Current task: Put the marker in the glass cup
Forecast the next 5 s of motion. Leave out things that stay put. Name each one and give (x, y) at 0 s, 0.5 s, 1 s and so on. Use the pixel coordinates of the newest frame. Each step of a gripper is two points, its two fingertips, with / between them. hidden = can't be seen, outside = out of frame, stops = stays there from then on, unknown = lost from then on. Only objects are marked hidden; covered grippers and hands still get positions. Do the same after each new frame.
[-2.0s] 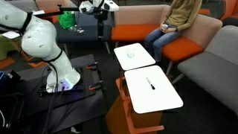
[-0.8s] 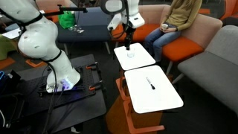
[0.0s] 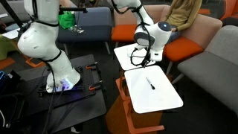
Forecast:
marker with black cap: (151, 83) (151, 83) (151, 83) (151, 83) (150, 83) (150, 83) (150, 83) (149, 83) (149, 83) (150, 72) (148, 59)
gripper: (144, 67)/(152, 61) (145, 75)/(154, 71) (144, 78)/(153, 75) (145, 83)/(154, 80) (146, 85)/(154, 83) (149, 86)/(152, 85) (150, 84)/(151, 84) (146, 85)/(152, 84) (150, 85)/(151, 84) (152, 75)/(153, 75) (150, 57)/(150, 57)

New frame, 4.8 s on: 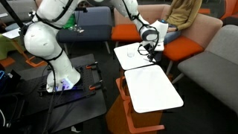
marker with black cap: (149, 61) (147, 55) (144, 50) (144, 50) (149, 51) (148, 45) (135, 44) (125, 46) (126, 50) (128, 50) (131, 49)
gripper: (151, 63)/(151, 62) (150, 52)/(150, 52) (148, 50)/(148, 49) (148, 49)/(148, 48) (152, 49)/(152, 48) (151, 42)/(150, 42) (147, 39)/(146, 39) (139, 39)/(138, 39) (130, 39)/(129, 39) (128, 40)/(127, 41) (132, 41)/(131, 41)

